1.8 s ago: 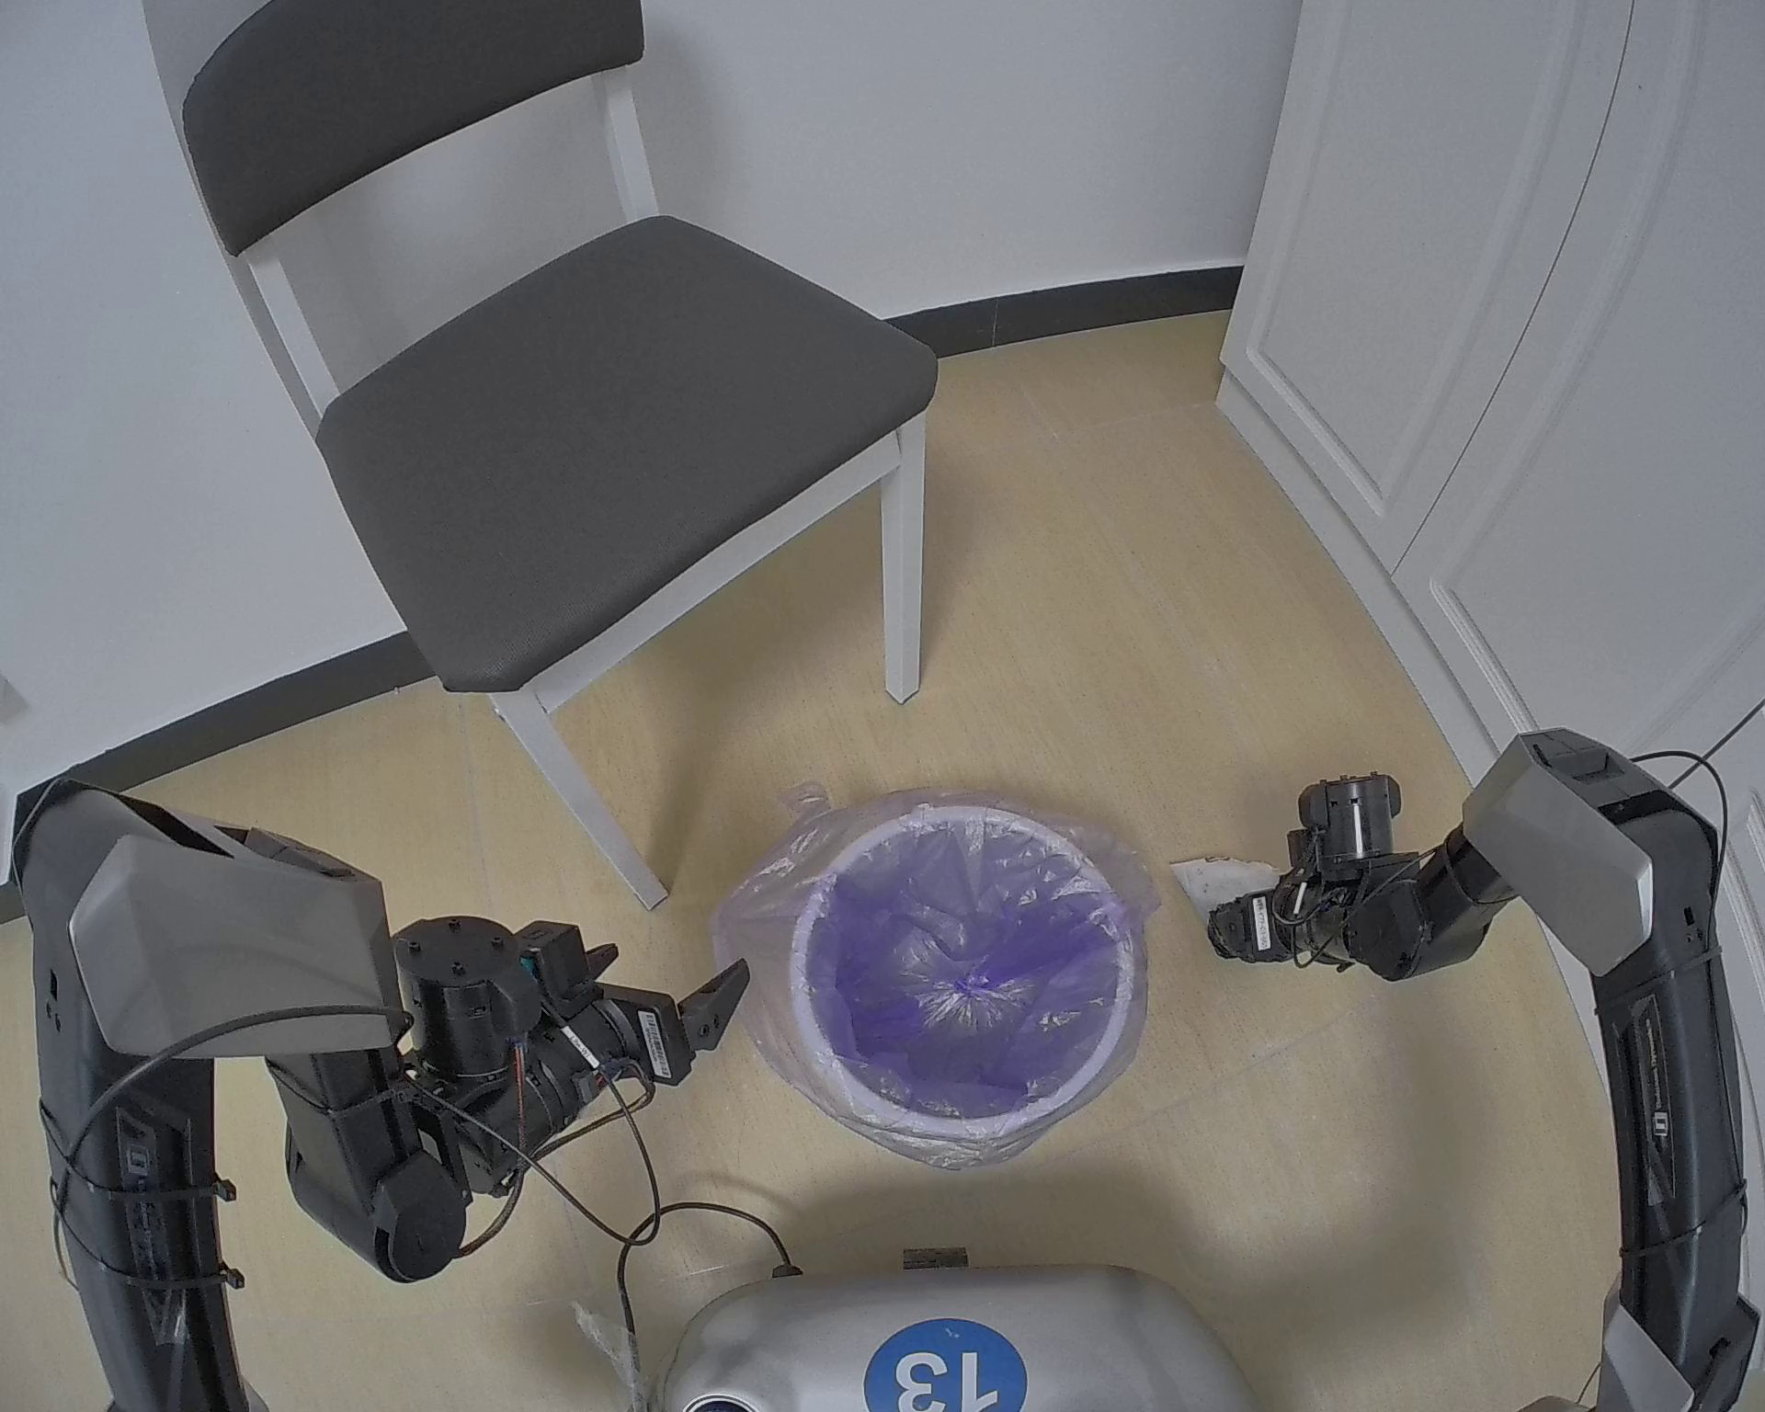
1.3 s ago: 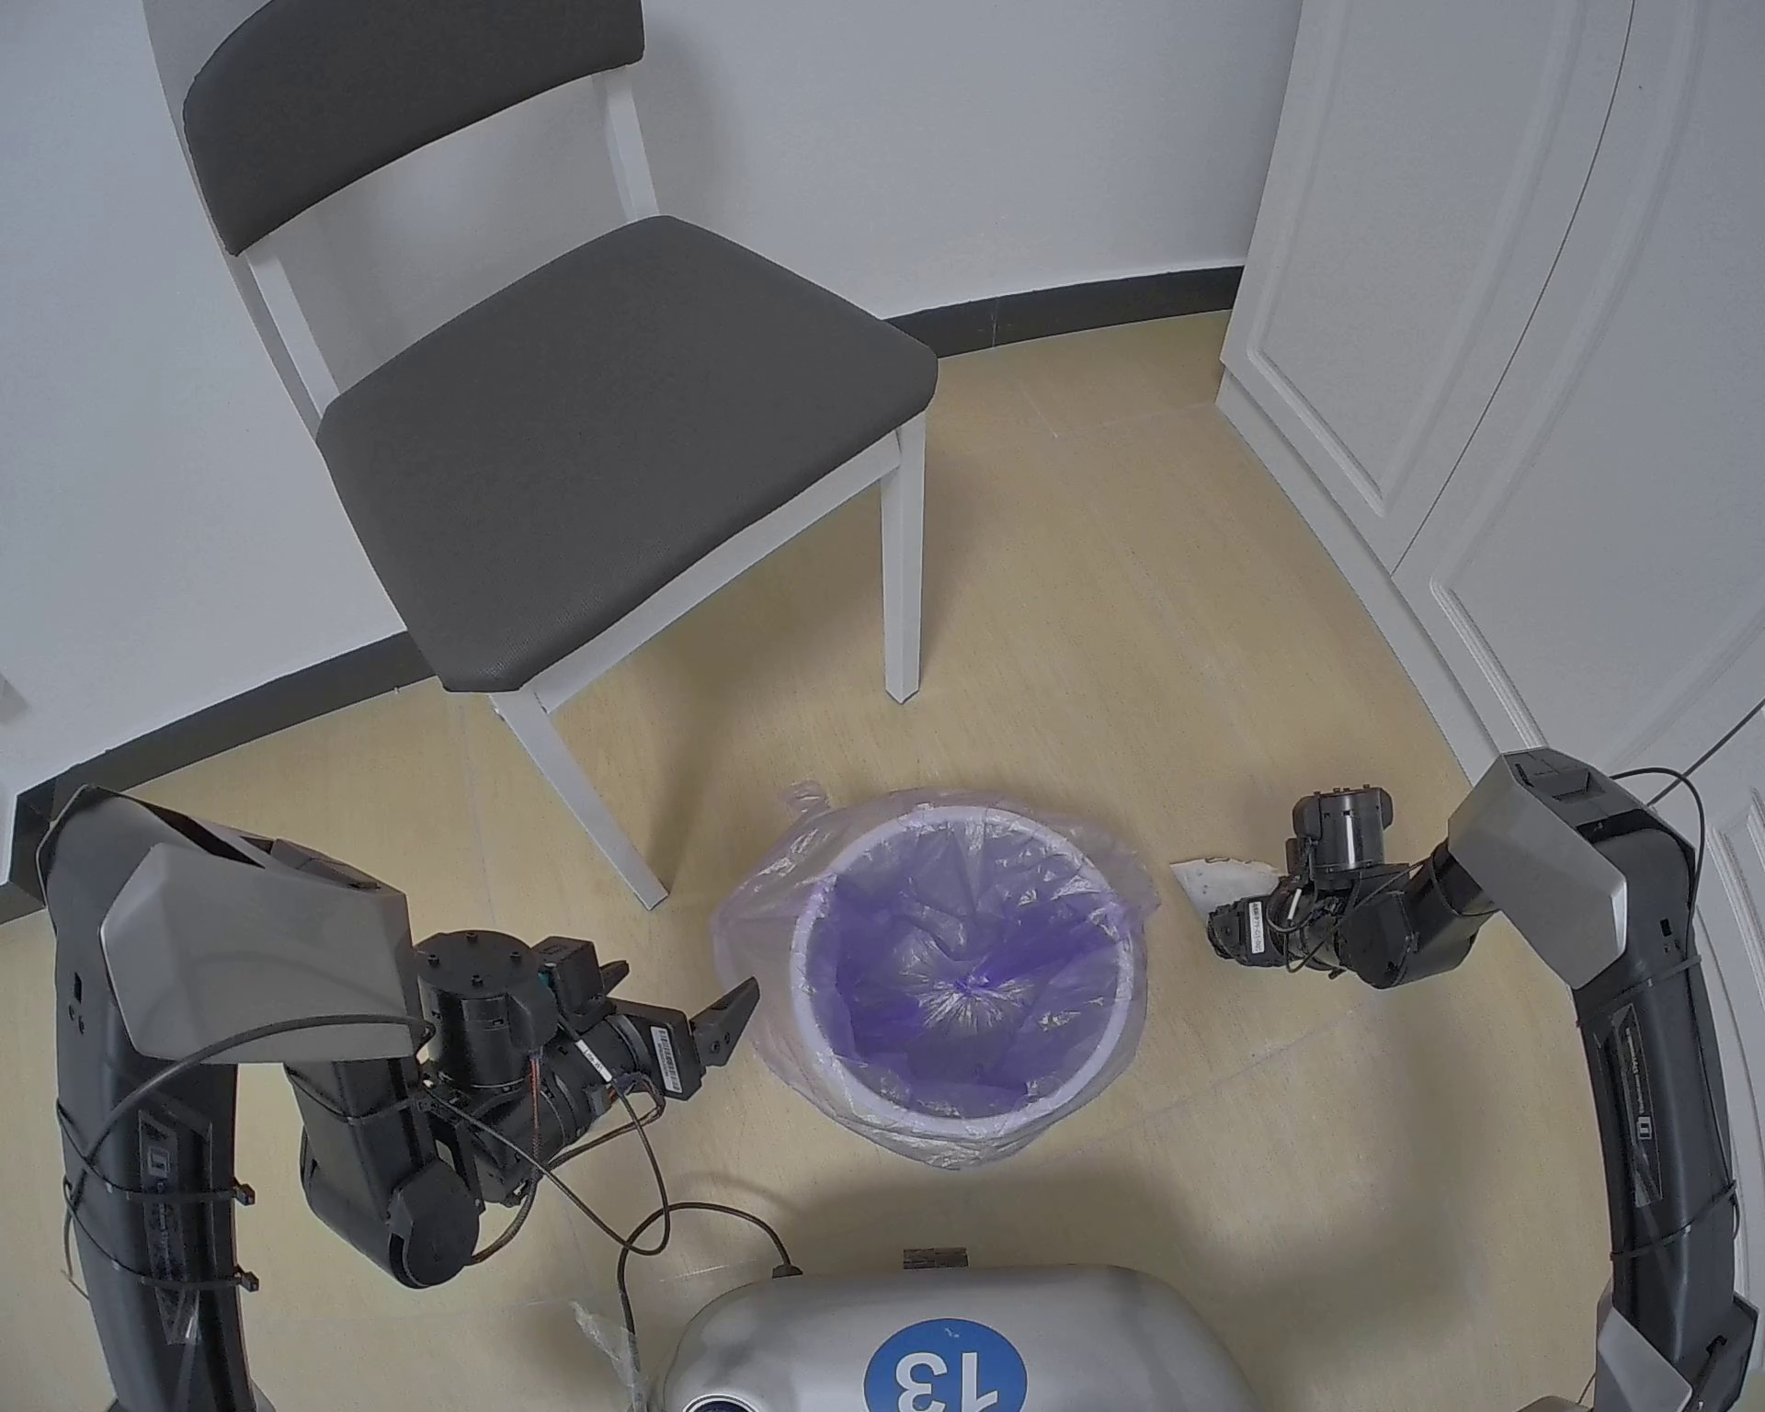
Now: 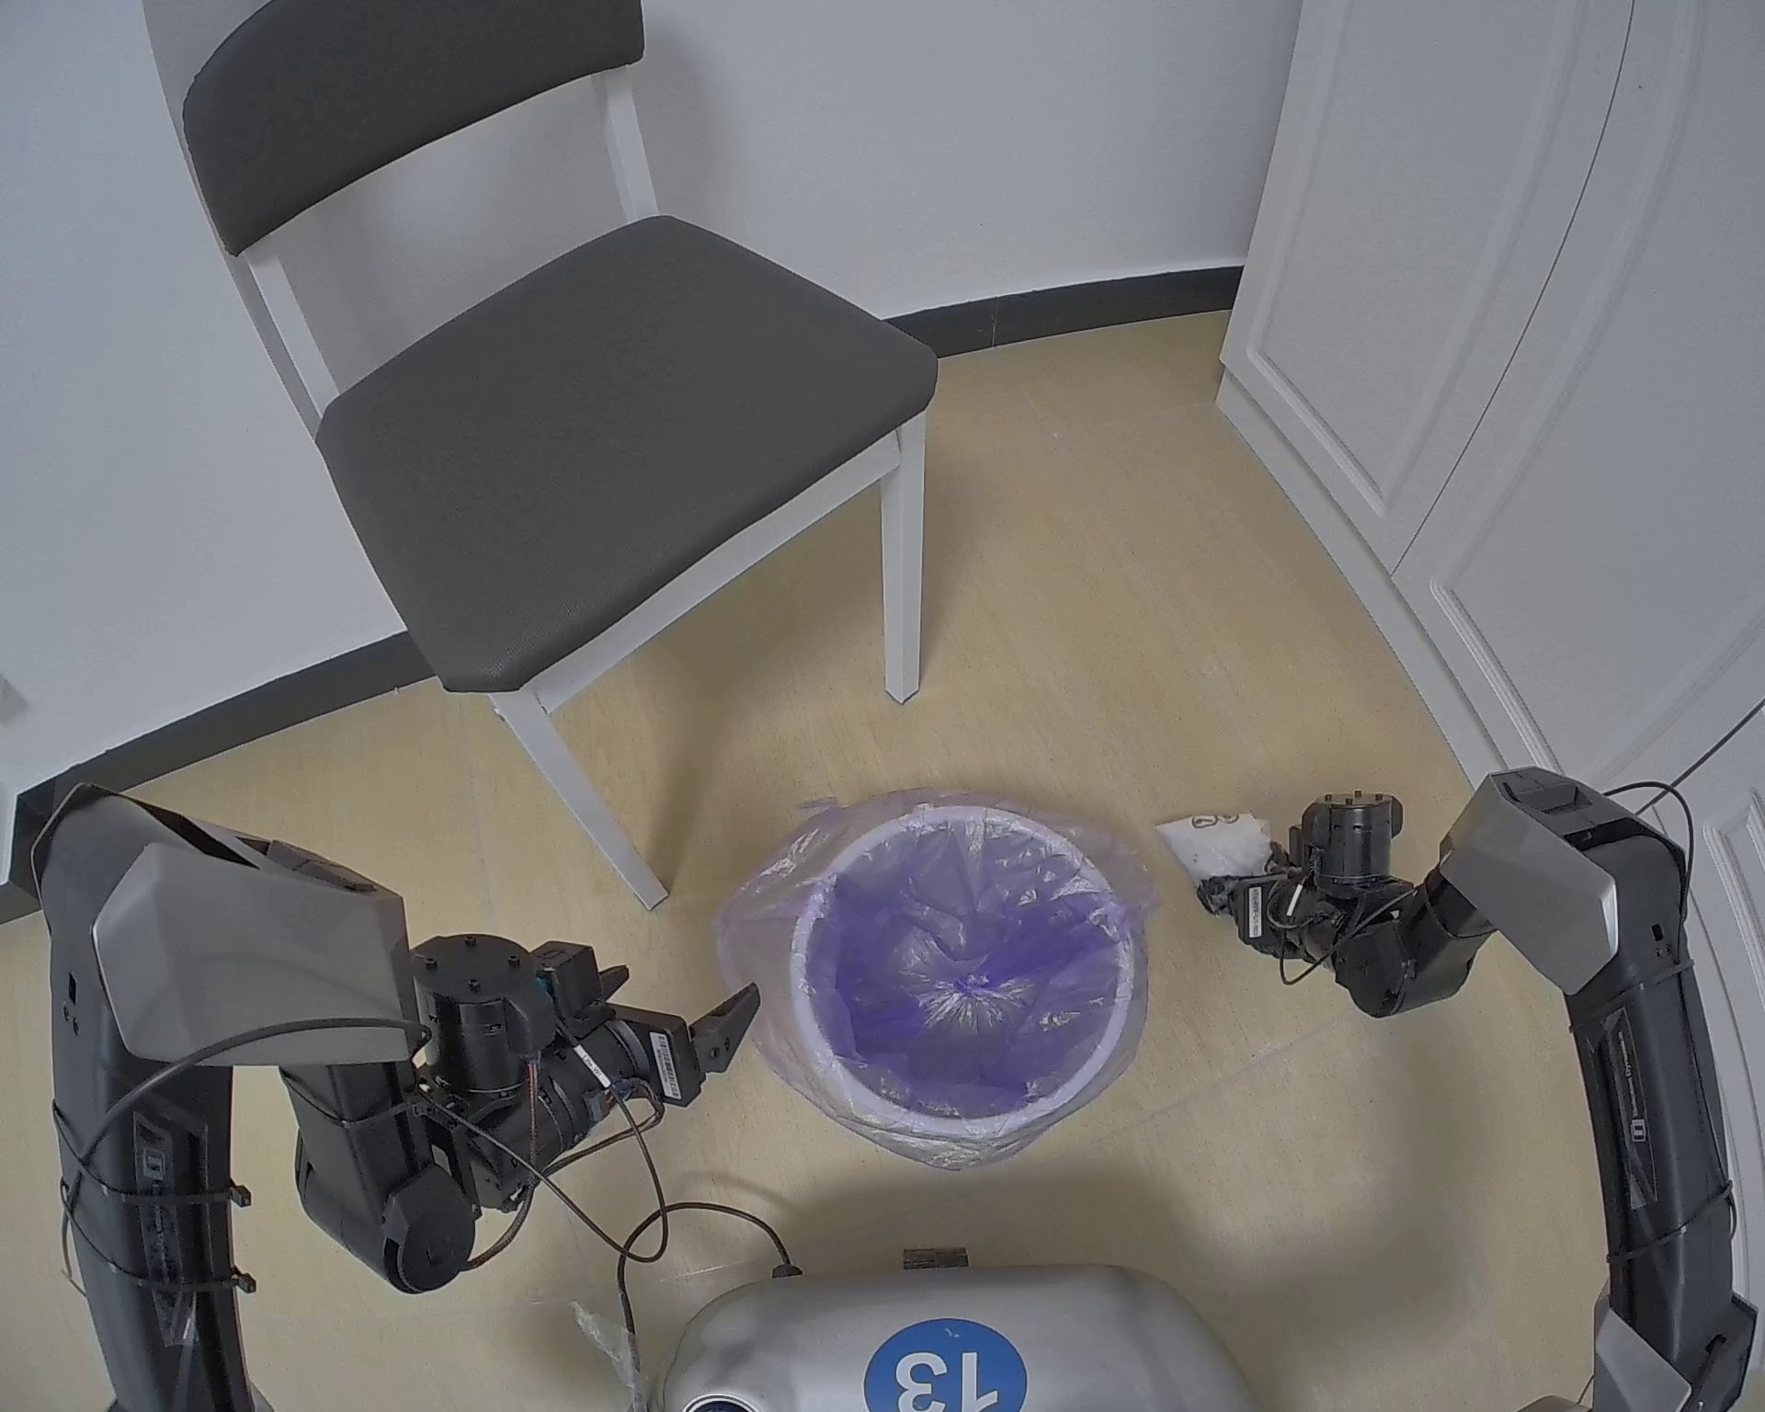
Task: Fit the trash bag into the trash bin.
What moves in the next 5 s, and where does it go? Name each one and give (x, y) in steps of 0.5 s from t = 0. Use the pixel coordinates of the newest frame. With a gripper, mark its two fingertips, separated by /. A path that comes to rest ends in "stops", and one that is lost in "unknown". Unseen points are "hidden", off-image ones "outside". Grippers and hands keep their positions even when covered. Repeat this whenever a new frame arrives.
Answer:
white paper wrapper: (1216, 849) (1221, 841) (1219, 831) (1240, 774) (1243, 636) (1114, 643) (976, 785) (937, 910) (919, 945) (906, 950) (893, 955)
crumpled black plastic bag: (1244, 888) (1249, 886) (1245, 880) (1257, 826) (1259, 693) (1156, 698) (1042, 833) (1008, 948) (987, 978) (973, 983) (960, 988)
robot's left gripper: (631, 980)/(755, 1003) (639, 987)/(764, 1011) (642, 993)/(768, 1017) (638, 980)/(765, 1004) (617, 921)/(751, 945) (576, 861)/(717, 894) (544, 860)/(688, 906) (491, 806)/(629, 857) (431, 751)/(562, 801) stops
robot's right gripper: (1263, 869)/(1269, 868) (1273, 863)/(1279, 862) (1260, 884)/(1266, 883) (1280, 843)/(1286, 844) (1304, 686)/(1310, 688) (1213, 662)/(1221, 660) (1085, 840)/(1093, 834) (1034, 928)/(1042, 922) (1022, 940)/(1029, 935) (1052, 931)/(1060, 927) (971, 952)/(978, 947)

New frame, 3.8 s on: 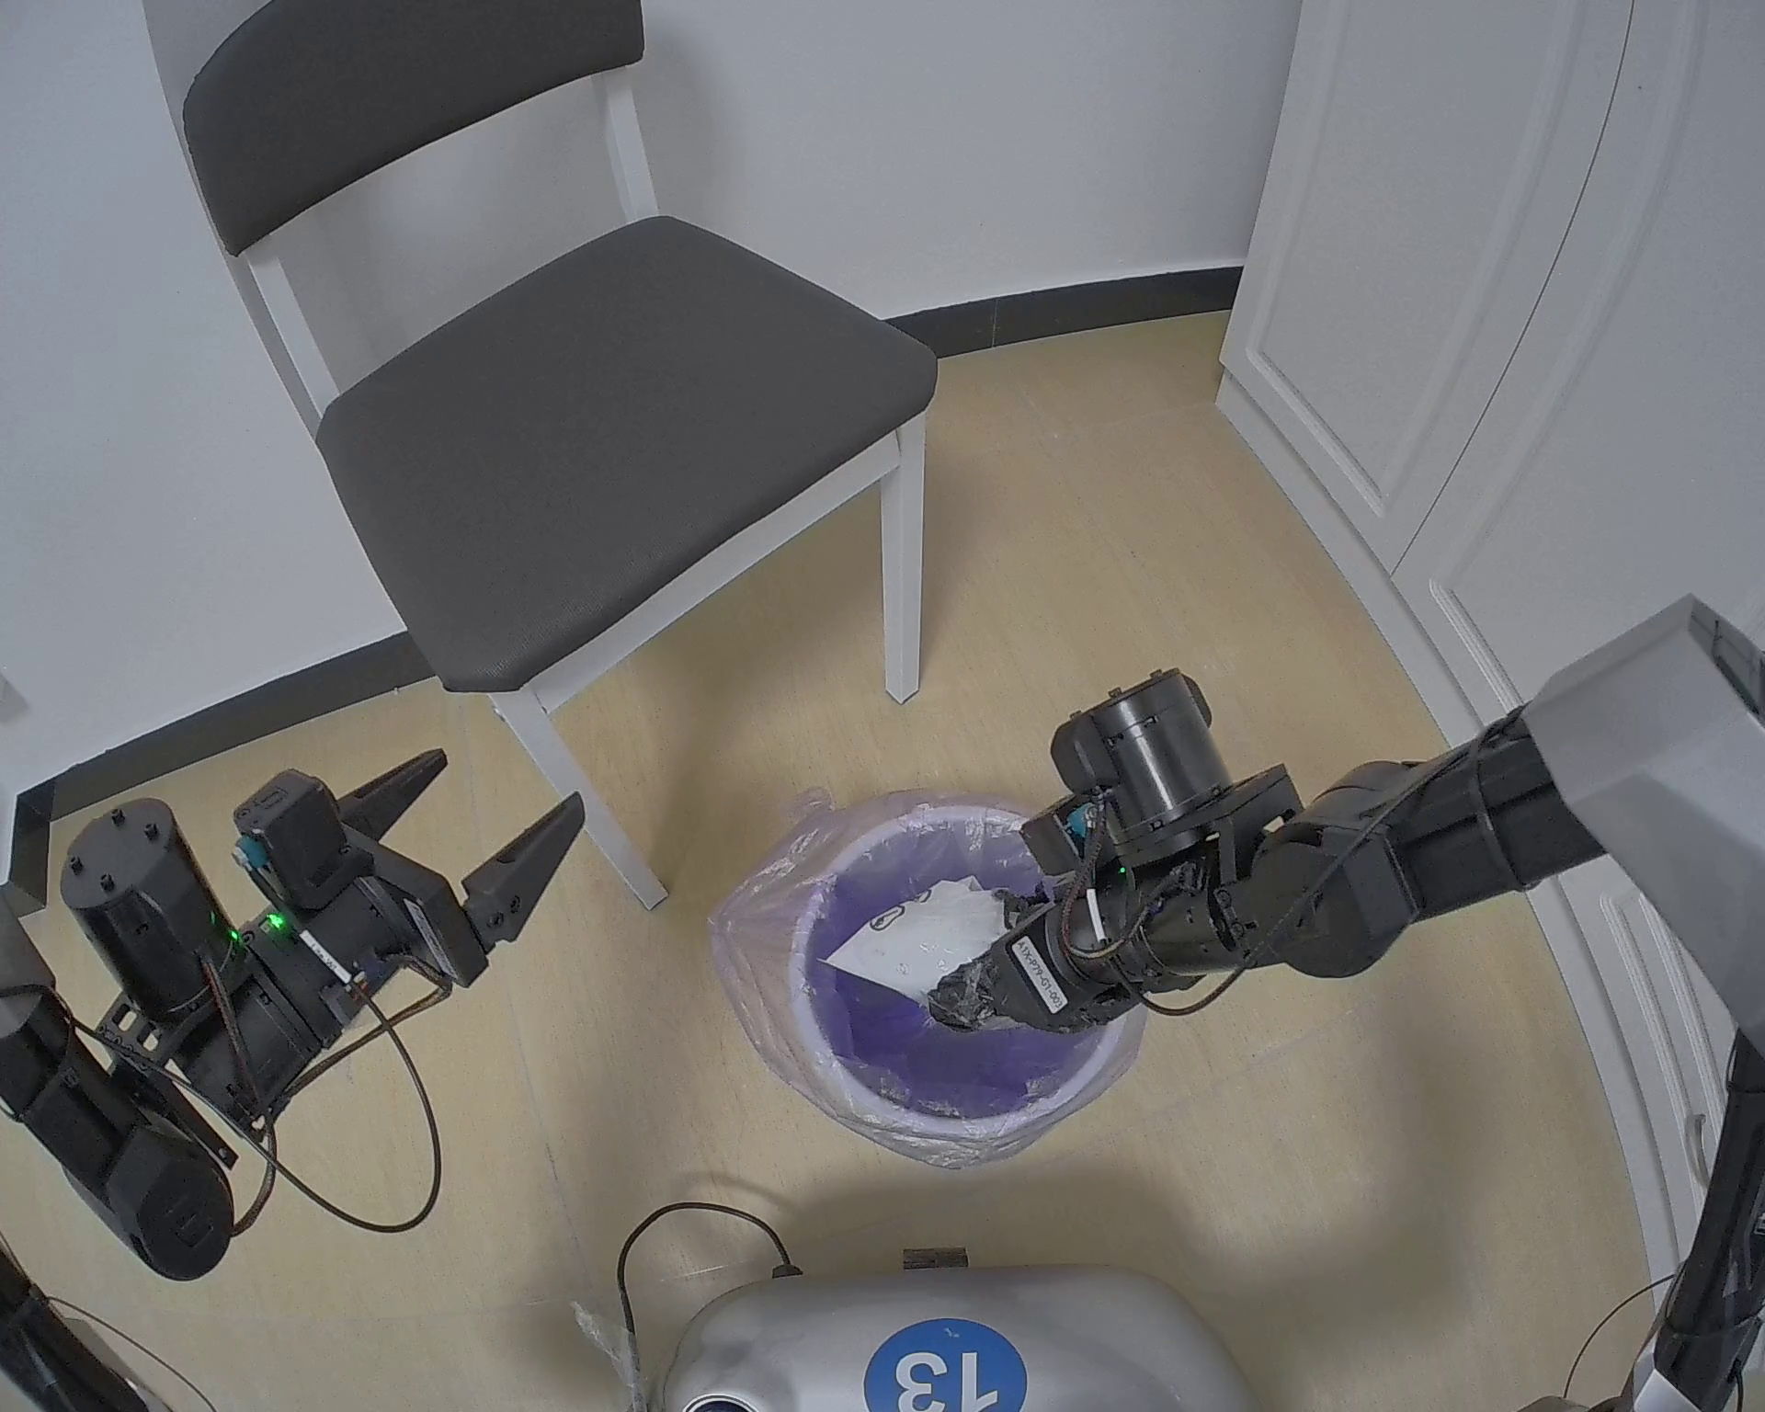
white paper wrapper: (924, 943) (911, 948) (898, 953) (898, 950) (946, 918) (981, 823) (985, 823) (935, 942) (949, 963) (962, 984) (970, 1010)
crumpled black plastic bag: (993, 976) (979, 981) (965, 986) (964, 984) (1015, 956) (1054, 862) (1065, 862) (1014, 968) (1022, 980) (1031, 993) (1018, 1030)
robot's right gripper: (1018, 942)/(1026, 936) (1057, 928)/(1065, 924) (1002, 945)/(1009, 939) (964, 966)/(971, 959) (1039, 934)/(1046, 928) (1094, 772)/(1102, 765) (1090, 831)/(1097, 823) (1043, 927)/(1050, 919) (1039, 948)/(1045, 941) (1028, 949)/(1037, 940) (984, 982)/(1083, 878)

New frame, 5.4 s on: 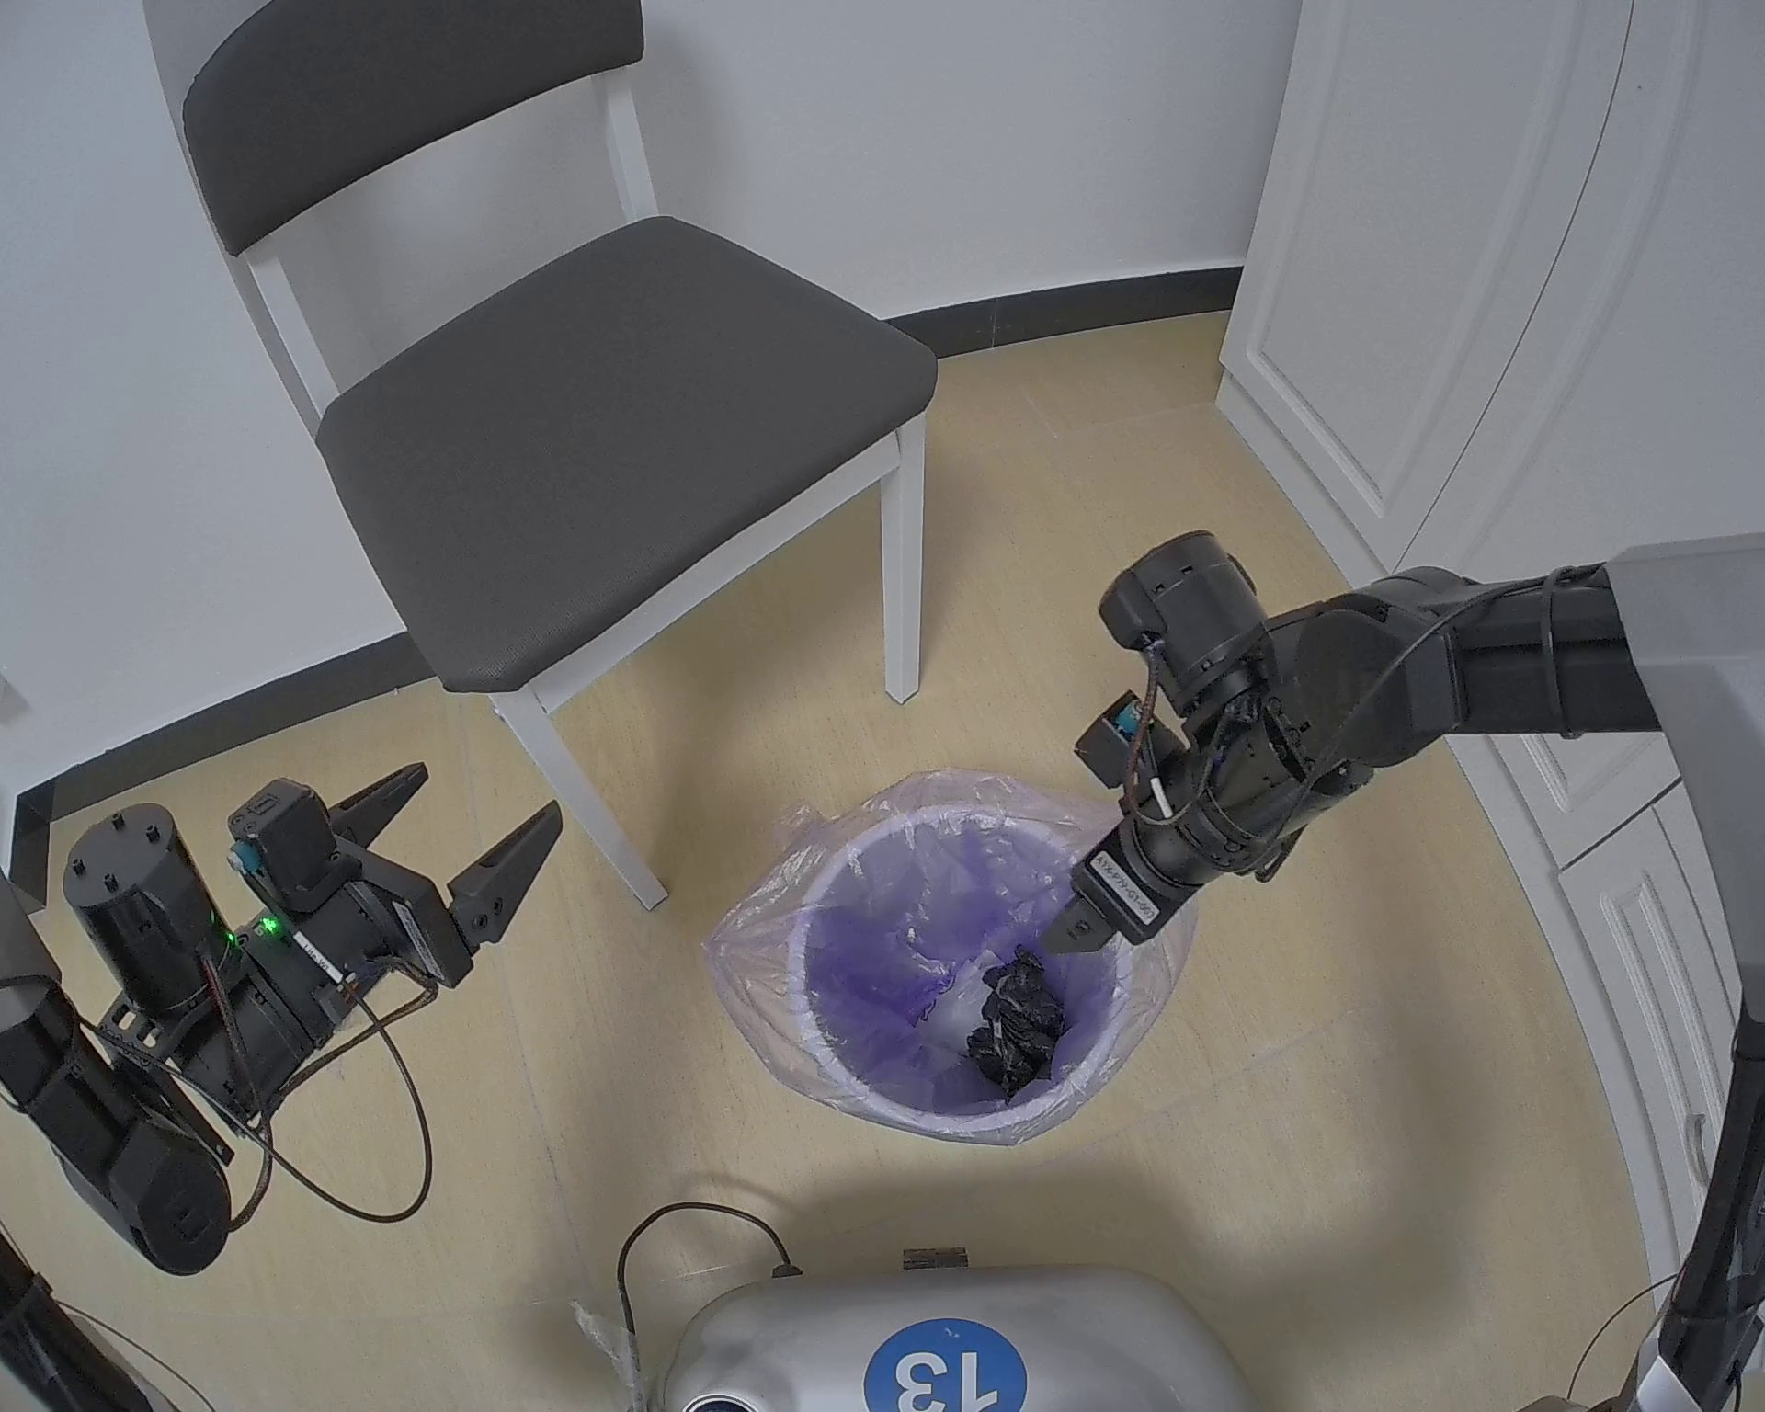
robot's left gripper: (430, 781)/(558, 826) (434, 789)/(563, 834) (449, 808)/(576, 853) (480, 842)/(606, 891) (494, 849)/(621, 901) (499, 853)/(627, 906) stops
robot's right gripper: (1064, 937)/(1169, 840) (1006, 840)/(1122, 838) (1102, 780)/(1175, 826) (1137, 865)/(1197, 908) (1114, 847)/(1168, 897) (1106, 856)/(1159, 903) (1106, 869)/(1162, 906) (1117, 874)/(1172, 908) (1114, 878)/(1171, 910) (1129, 834)/(1168, 891) (1134, 862)/(1152, 878)

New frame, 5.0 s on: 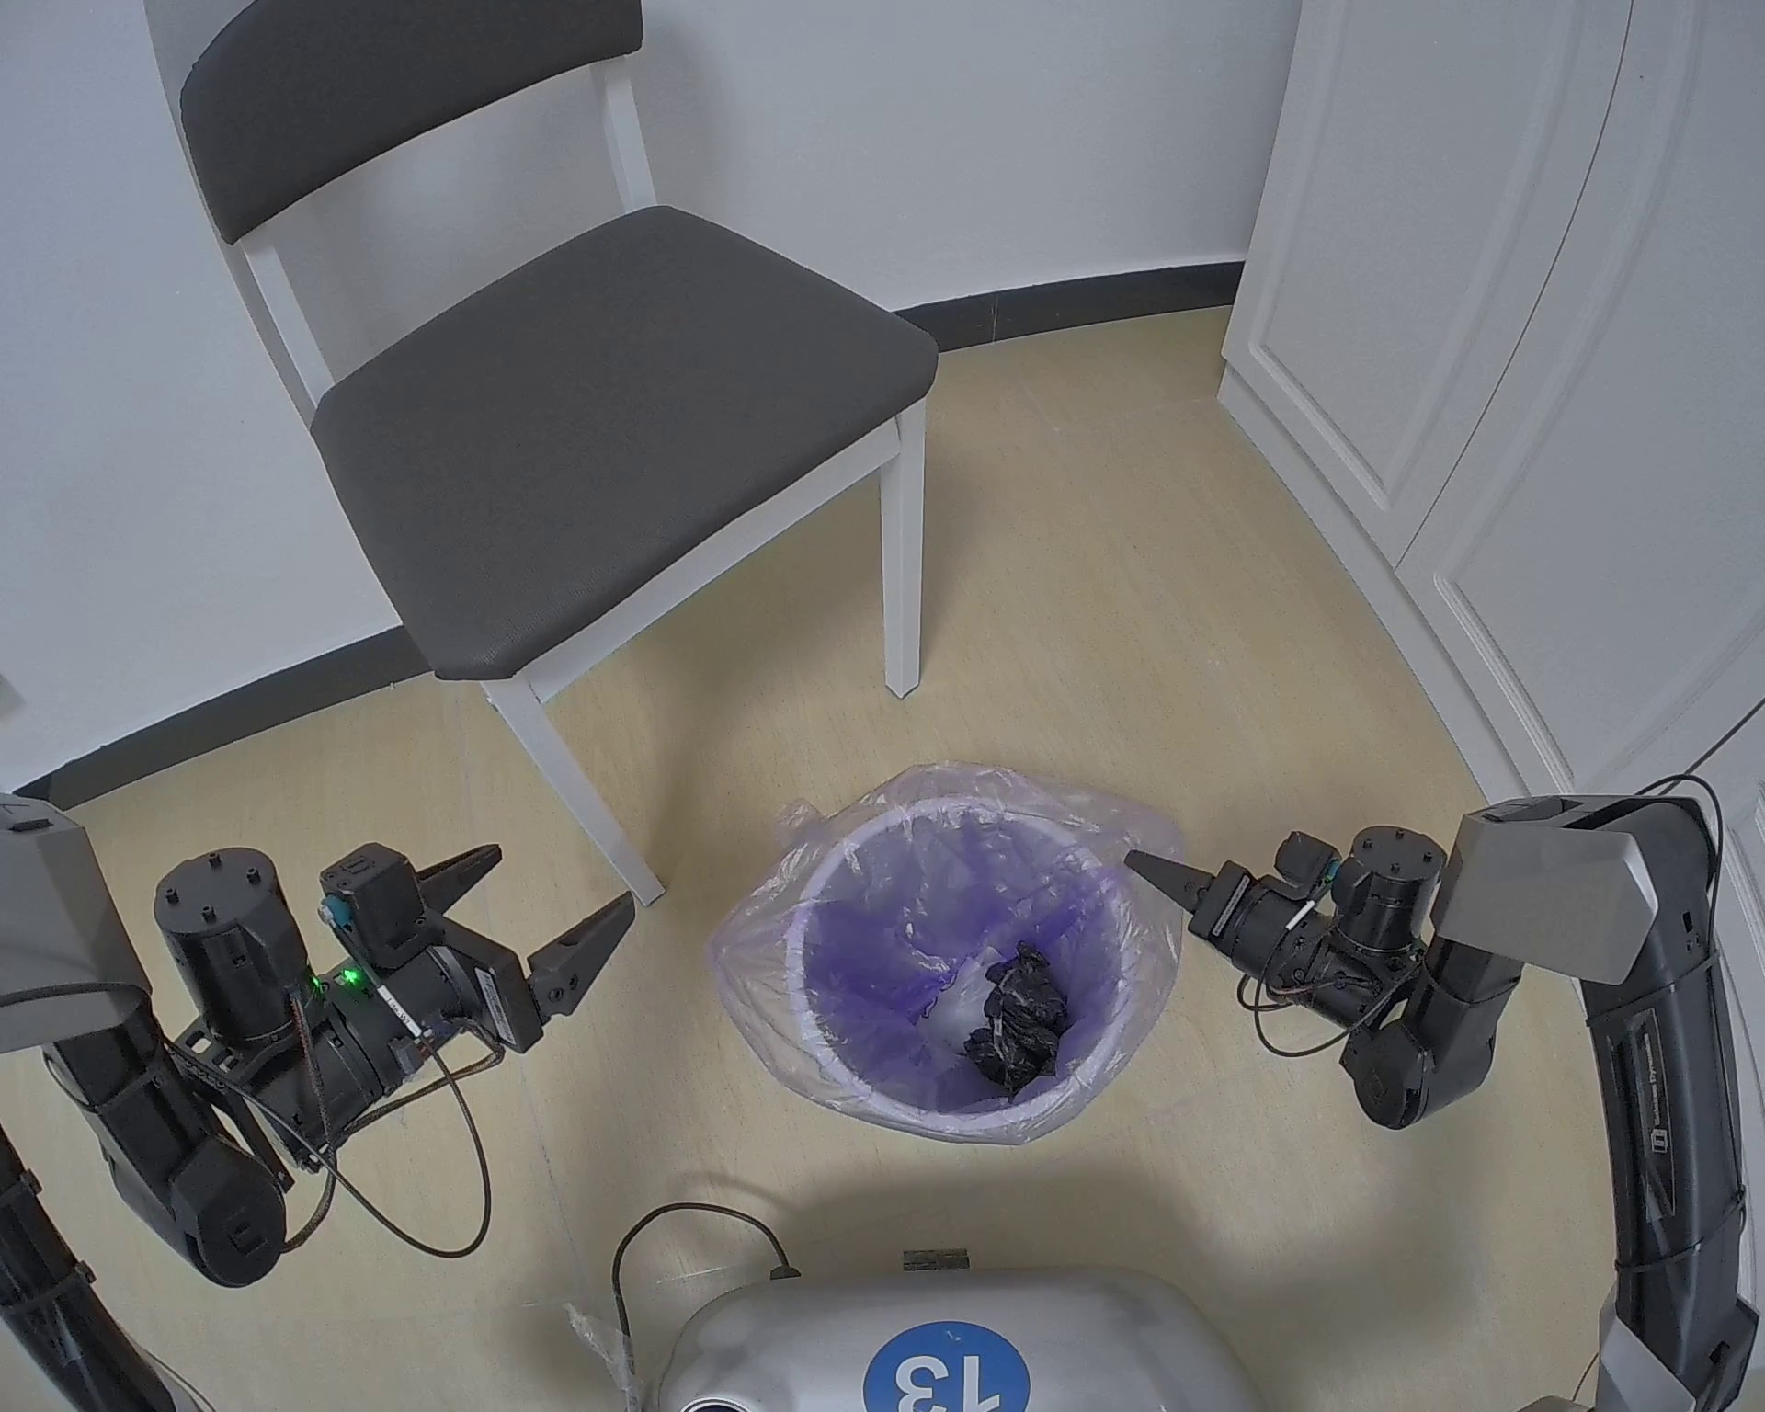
robot's left gripper: (503, 860)/(630, 913) (508, 865)/(636, 920) (547, 901)/(672, 955) (595, 969)/(709, 1001) (618, 991)/(727, 1010) (602, 951)/(707, 943) (599, 963)/(689, 1015) (644, 943)/(711, 1024) (711, 962)/(762, 1049) (729, 997)/(732, 1001) (743, 957)/(746, 960)
robot's right gripper: (1134, 862)/(1152, 878) (1152, 876)/(1154, 878) (1117, 919)/(1121, 919) (1099, 922)/(1103, 922) (1084, 927)/(1129, 923) (1116, 896)/(1196, 878) (1153, 902)/(1233, 866) (1203, 912)/(1277, 850) (1216, 867)/(1290, 804) (1220, 860)/(1294, 798) (1216, 852)/(1290, 790)

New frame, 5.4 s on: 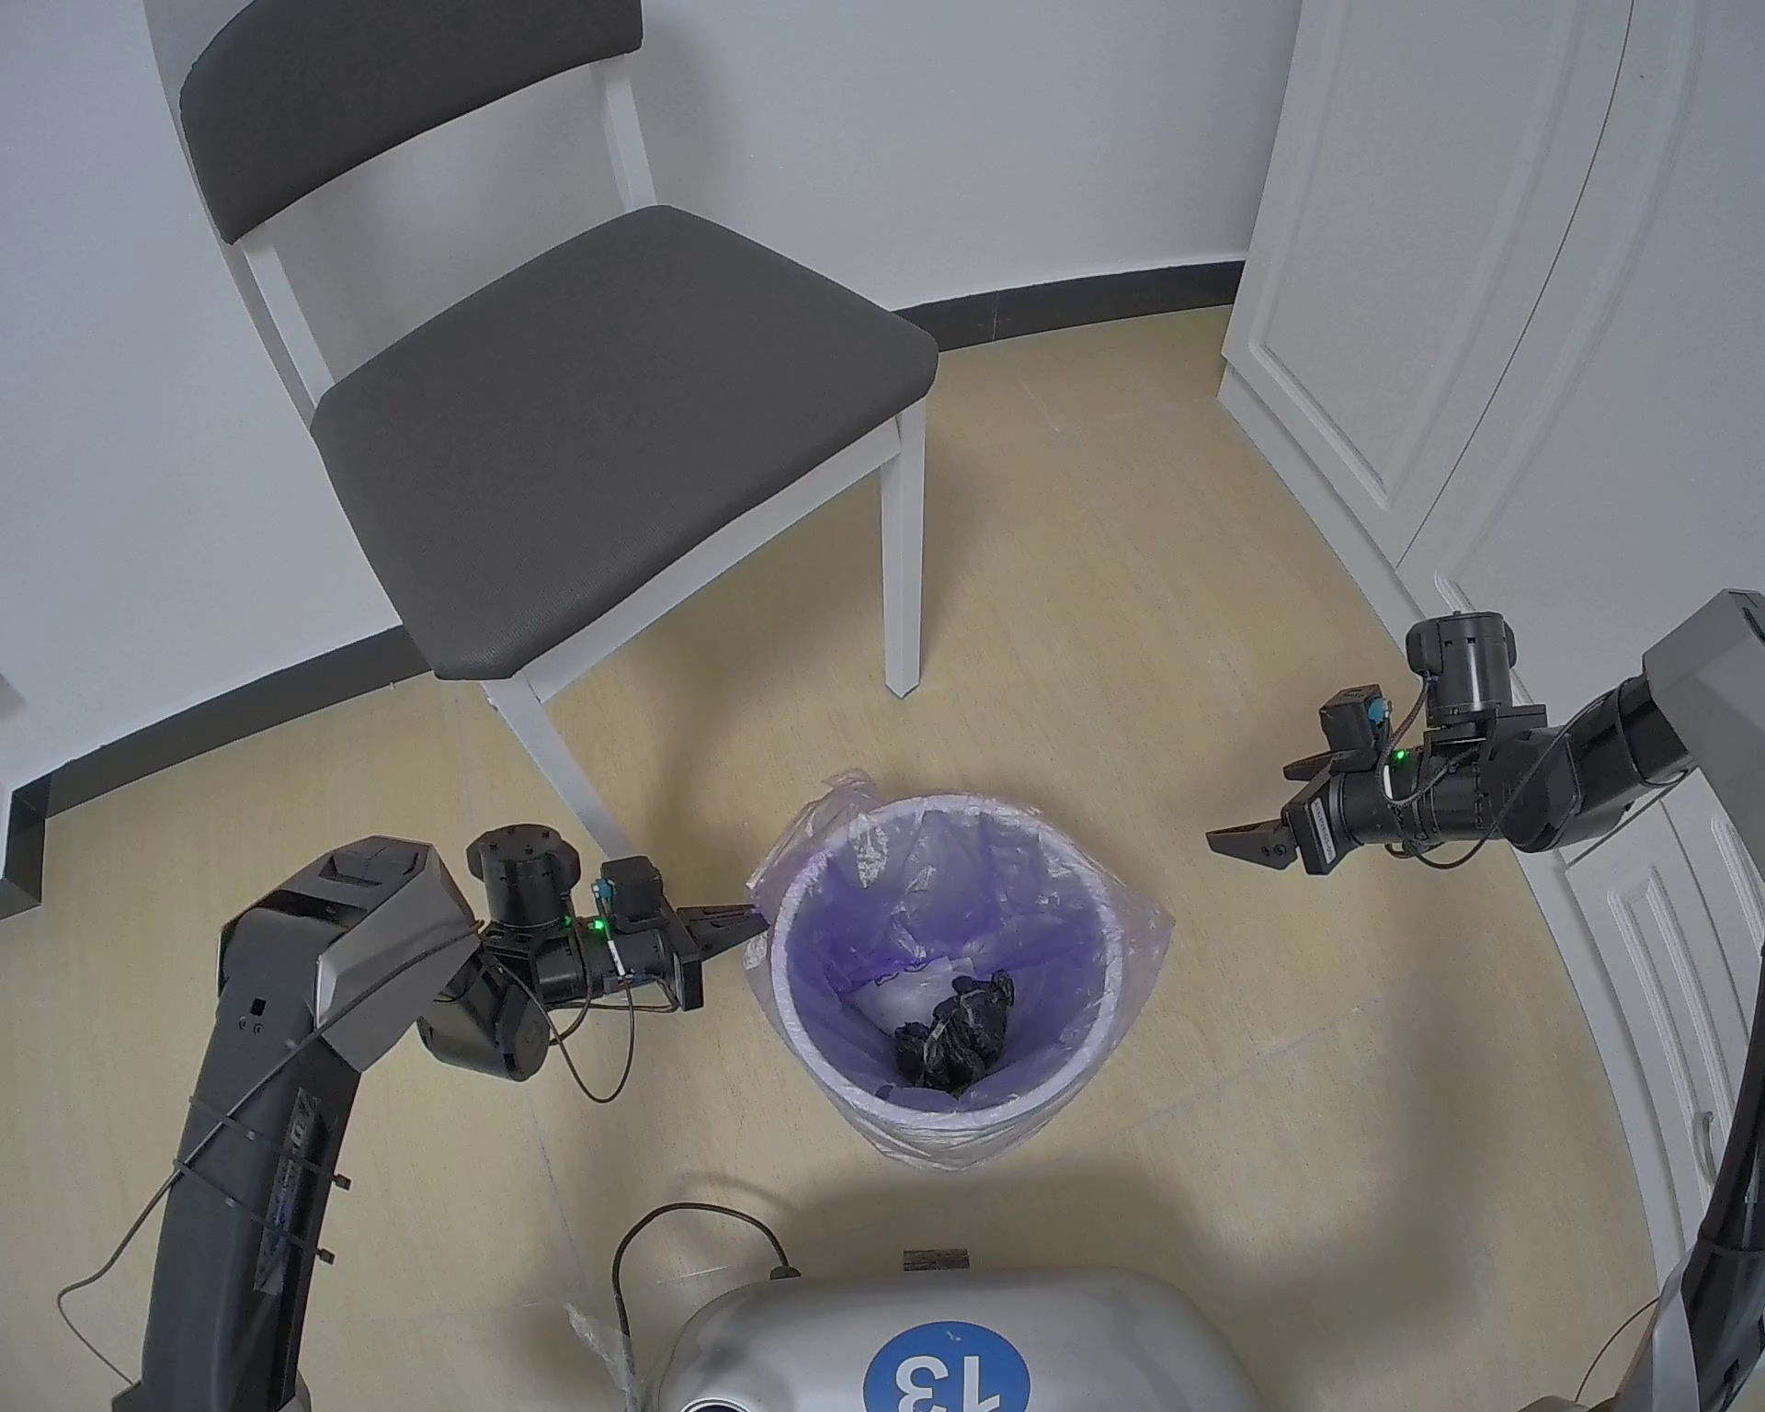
robot's left gripper: (777, 920)/(779, 923) (793, 903)/(795, 907) (735, 878)/(785, 944) (650, 872)/(705, 941) (581, 881)/(641, 957) (542, 884)/(605, 959) (449, 875)/(523, 944) (257, 710)/(344, 727) (132, 573)/(197, 575) outside outside
robot's right gripper: (1210, 837)/(1285, 776) (1202, 861)/(1278, 800) (1203, 864)/(1279, 804) (1174, 902)/(1249, 836) (1126, 980)/(1195, 906) (1104, 963)/(1174, 893) (1213, 880)/(1299, 824) (1323, 668)/(1431, 671) (1497, 537)/(1593, 569) outside outside

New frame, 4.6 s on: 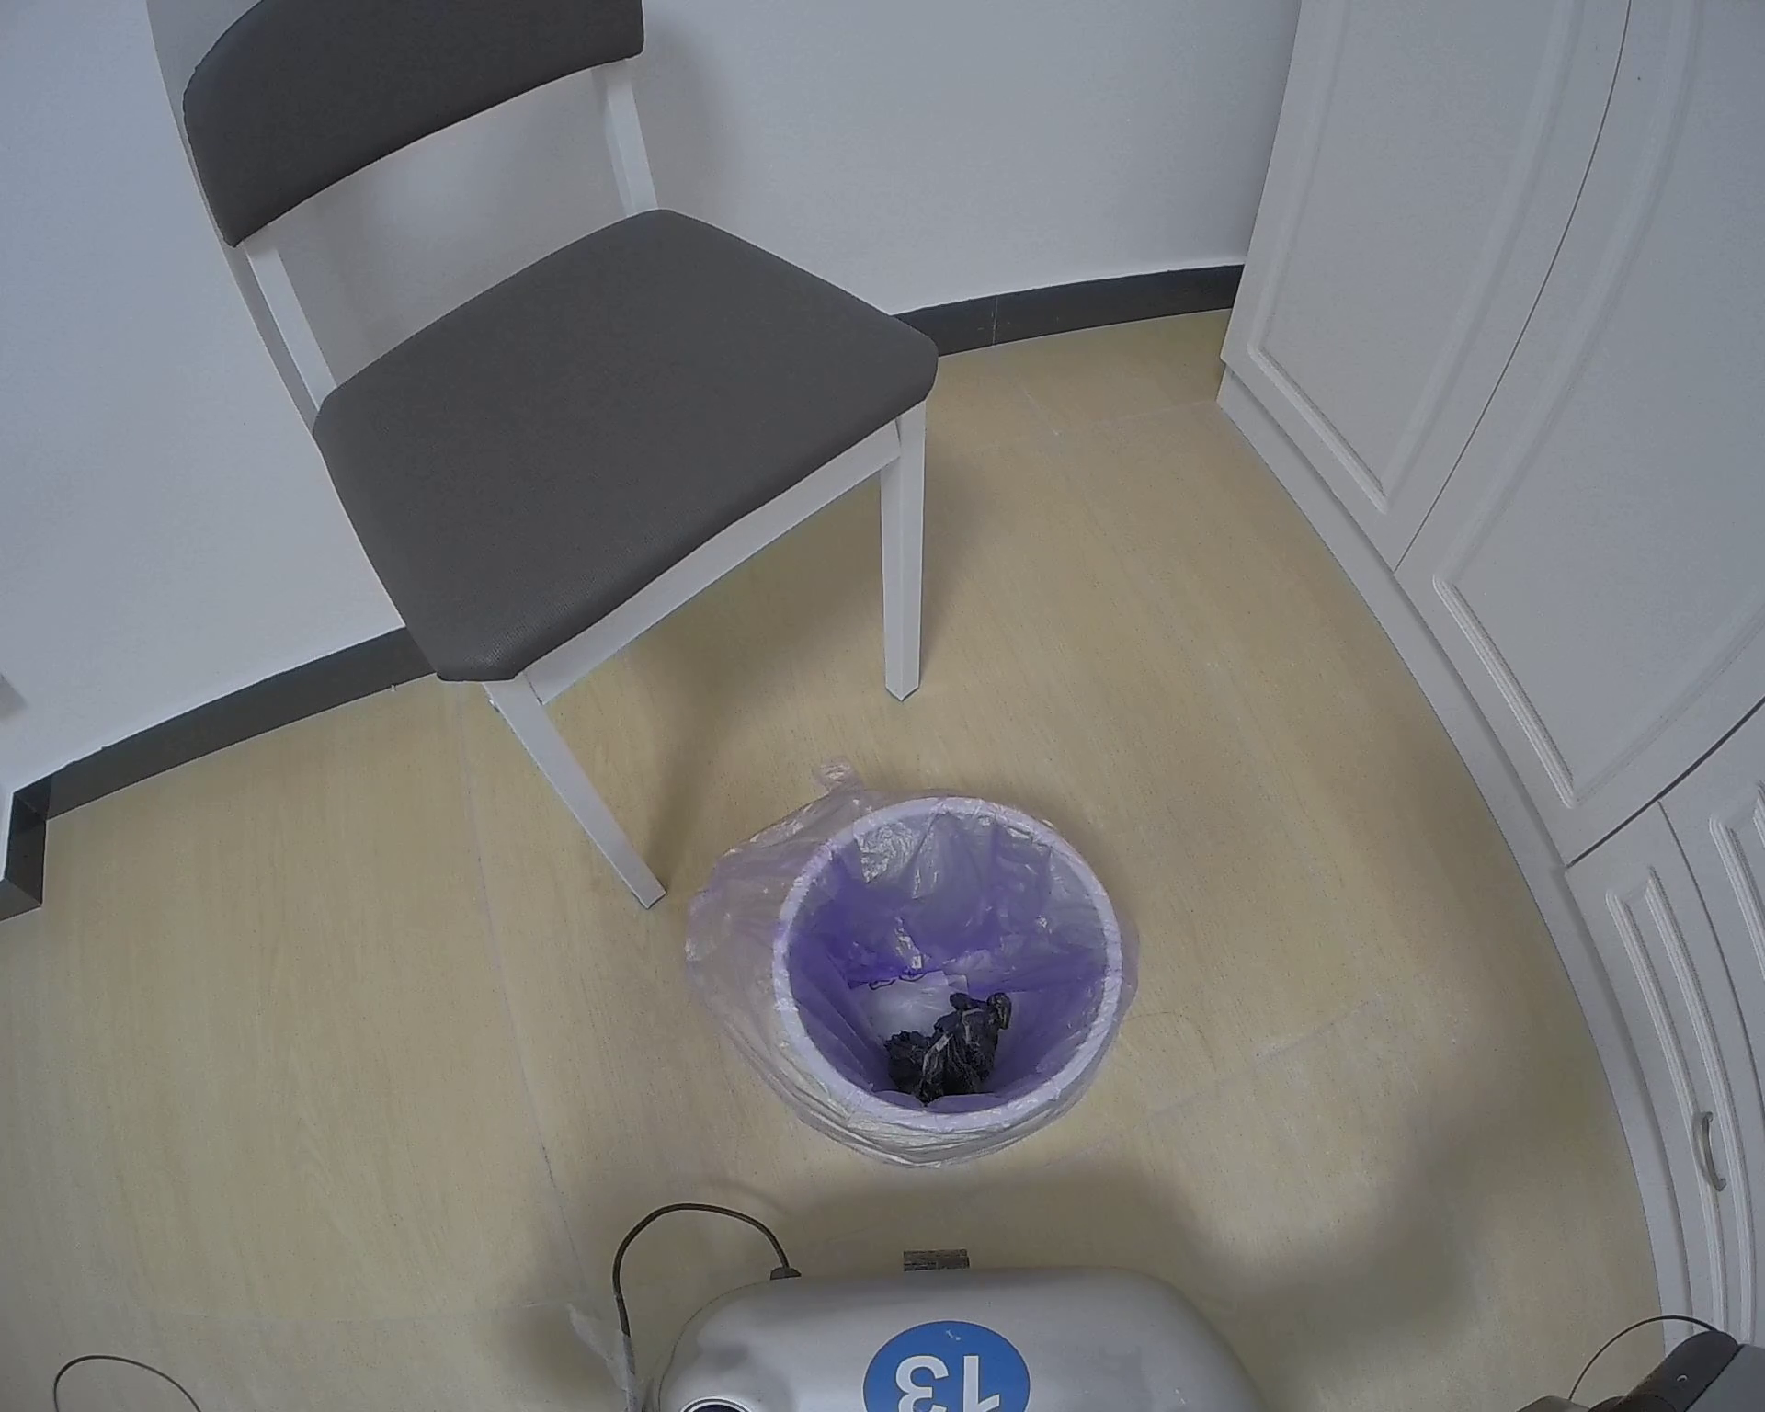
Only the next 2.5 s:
robot's left gripper: outside outside outside outside outside outside/(56, 1217)
robot's right gripper: outside outside outside outside outside (1742, 1124)/outside

